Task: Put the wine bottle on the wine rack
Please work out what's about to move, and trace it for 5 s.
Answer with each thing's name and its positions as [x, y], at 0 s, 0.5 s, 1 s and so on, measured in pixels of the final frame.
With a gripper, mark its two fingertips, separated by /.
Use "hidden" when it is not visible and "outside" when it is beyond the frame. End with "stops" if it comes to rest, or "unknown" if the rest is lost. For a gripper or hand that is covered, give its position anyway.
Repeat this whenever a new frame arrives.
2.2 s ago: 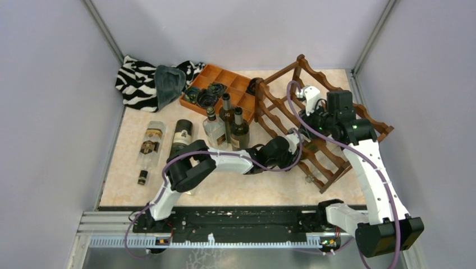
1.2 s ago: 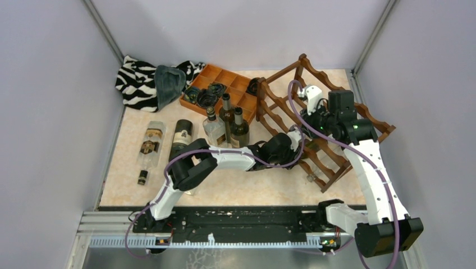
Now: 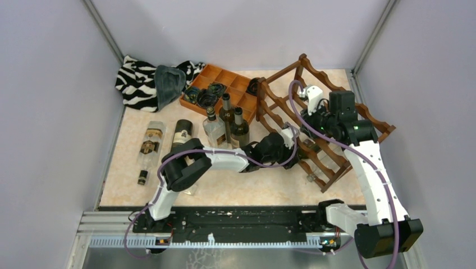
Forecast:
robot's left gripper: [291, 154]/[299, 160] [288, 160]/[292, 163] [291, 159]/[295, 163] [294, 158]/[298, 161] [293, 157]/[302, 164] [285, 160]/[295, 168] [280, 175]/[287, 187] [271, 155]/[279, 173] [241, 114]/[259, 129] [235, 102]/[256, 113] [232, 109]/[251, 120]
robot's right gripper: [301, 129]/[304, 127] [301, 129]/[304, 127] [301, 129]/[303, 127] [301, 129]/[303, 127] [301, 129]/[303, 127] [295, 131]/[304, 124] [291, 124]/[307, 110] [283, 136]/[293, 117] [280, 149]/[285, 128] stops

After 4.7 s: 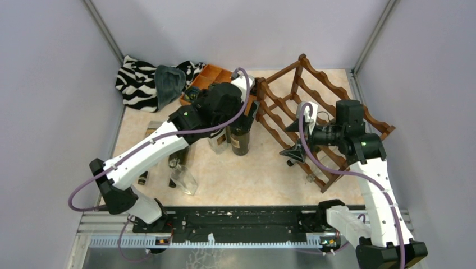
green wine bottle: [239, 131] [239, 131] [241, 133] [253, 149] [263, 162] [260, 161] [257, 159] [260, 155] [265, 152] [265, 154] [264, 164]
robot's left gripper: [232, 108]/[252, 118] [233, 111]/[249, 120] [242, 115]/[249, 119] [248, 132]/[253, 137] [254, 137]/[258, 142] [257, 130]/[261, 135] [257, 126]/[261, 130] [259, 119]/[263, 123] [261, 112]/[265, 116] [237, 126]/[246, 140] [214, 151]/[220, 163]
robot's right gripper: [280, 151]/[285, 130] [279, 151]/[284, 130] [279, 151]/[284, 131] [276, 159]/[278, 137] [272, 165]/[271, 143] [268, 171]/[267, 149] [262, 172]/[261, 153] [259, 168]/[256, 150] [259, 166]/[256, 152] [263, 170]/[261, 154] [270, 179]/[264, 159]

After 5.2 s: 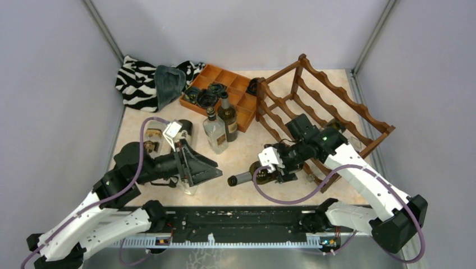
green wine bottle: [264, 171] [265, 171] [265, 172] [264, 173] [263, 174] [263, 175] [263, 175] [263, 176] [262, 178] [260, 182] [261, 176]
robot's left gripper: [218, 164]/[222, 171] [233, 176]/[241, 177] [246, 188]/[254, 190] [248, 189]/[256, 190] [249, 189]/[255, 190] [249, 190]/[254, 191] [249, 191]/[253, 193] [248, 191]/[252, 194] [246, 193]/[250, 195] stops
robot's right gripper: [275, 180]/[267, 161] [278, 177]/[268, 159] [276, 176]/[266, 158] [275, 178]/[264, 160] [275, 179]/[265, 161] [275, 180]/[266, 162] [275, 181]/[265, 163] [275, 181]/[265, 163] [273, 183]/[263, 165] [269, 187]/[257, 163] [271, 158]/[270, 131]

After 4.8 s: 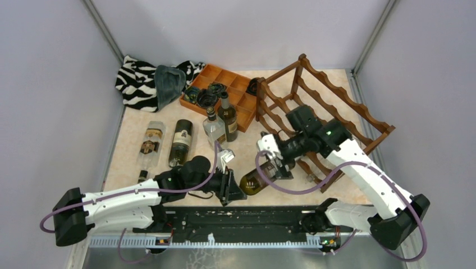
green wine bottle: [260, 178] [262, 172] [263, 168] [263, 166] [263, 165] [263, 163] [265, 162] [271, 158] [277, 154] [288, 147] [299, 140]
robot's left gripper: [243, 194]/[247, 197] [241, 191]/[245, 195] [242, 186]/[246, 190] [241, 183]/[245, 187] [243, 181]/[247, 185] [243, 181]/[248, 185] [246, 178]/[251, 181] [249, 176]/[254, 180] [256, 173]/[261, 177] [268, 162]/[273, 167] [278, 154]/[283, 158]
robot's right gripper: [268, 179]/[259, 154] [279, 130]/[291, 107] [292, 123]/[307, 110] [297, 124]/[301, 121] [300, 126]/[302, 124] [302, 130]/[304, 128] stops

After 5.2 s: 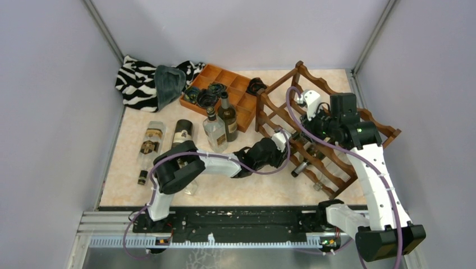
robot's left gripper: [282, 150]/[287, 155] [282, 148]/[287, 152] [284, 147]/[289, 151] [286, 146]/[291, 150] [286, 145]/[293, 150] [285, 145]/[294, 150] [278, 150]/[287, 156] [272, 157]/[280, 163] [279, 156]/[283, 159] [276, 154]/[287, 161] [275, 160]/[284, 171]
robot's right gripper: [301, 134]/[304, 132] [301, 134]/[304, 132] [301, 134]/[303, 132] [302, 133]/[304, 131] [302, 133]/[305, 131] [302, 133]/[305, 131] [302, 133]/[304, 131] [302, 133]/[304, 131] [302, 133]/[304, 131] [301, 134]/[305, 131] [293, 134]/[308, 120]

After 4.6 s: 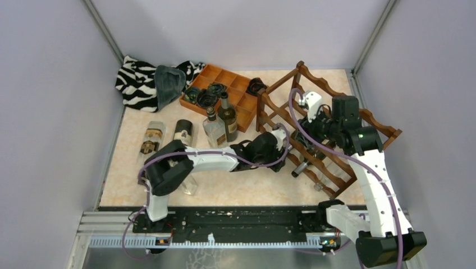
wine bottle with tan label: [228, 117] [228, 117] [228, 117] [228, 117] [228, 117] [228, 117] [228, 117] [229, 118] [239, 126] [247, 144] [255, 165]
robot's left gripper: [273, 155]/[284, 164] [275, 160]/[283, 171] [262, 141]/[271, 159] [230, 101]/[248, 117] [218, 85]/[237, 94] [215, 92]/[235, 99] [216, 92]/[232, 97] [223, 97]/[229, 99] [235, 102]/[240, 105] [245, 115]/[250, 119] [251, 134]/[255, 139]
robot's right gripper: [296, 137]/[305, 129] [294, 134]/[308, 119] [287, 139]/[297, 120] [282, 146]/[288, 124] [279, 147]/[285, 125] [282, 150]/[288, 126] [281, 151]/[287, 128] [282, 148]/[288, 127] [283, 147]/[289, 127] [283, 151]/[287, 130] [279, 156]/[280, 134]

